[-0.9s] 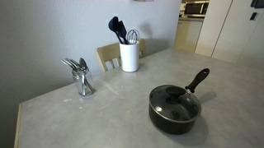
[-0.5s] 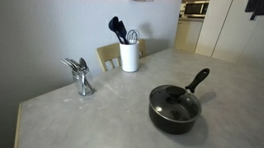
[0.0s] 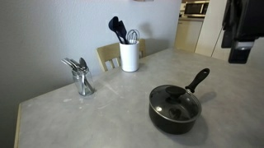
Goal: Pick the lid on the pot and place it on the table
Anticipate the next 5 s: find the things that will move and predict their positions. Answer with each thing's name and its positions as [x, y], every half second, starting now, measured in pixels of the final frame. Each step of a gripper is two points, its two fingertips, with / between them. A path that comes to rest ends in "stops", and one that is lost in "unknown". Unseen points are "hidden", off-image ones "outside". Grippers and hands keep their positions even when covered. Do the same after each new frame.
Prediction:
glass pot lid with black knob: [175, 103] [175, 103] [175, 103] [175, 103] [175, 103] [175, 103] [176, 103] [177, 102] [177, 102] [180, 88] [184, 73]
gripper: [225, 48]/[235, 61] [223, 50]/[231, 64] [217, 48]/[224, 63] [192, 52]/[193, 68] [188, 69]/[187, 85] [186, 73]/[186, 89] [178, 81]/[179, 98] [167, 85]/[169, 100] [172, 90]/[173, 98] [175, 80]/[178, 88] [178, 62]/[181, 69]

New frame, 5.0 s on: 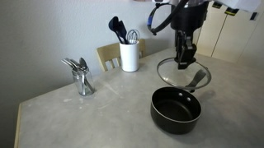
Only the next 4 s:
glass pot lid with black knob: [184, 73] [199, 59] [215, 55] [224, 61] [225, 70] [225, 80] [225, 84] [226, 85] [227, 86]
gripper: [178, 62]/[181, 69] [194, 48]/[198, 53] [211, 46]/[215, 50] [223, 52]/[227, 56] [221, 66]/[223, 70] [221, 73]/[223, 77] [223, 78]/[226, 83] [223, 76]/[227, 83] [223, 65]/[230, 75]

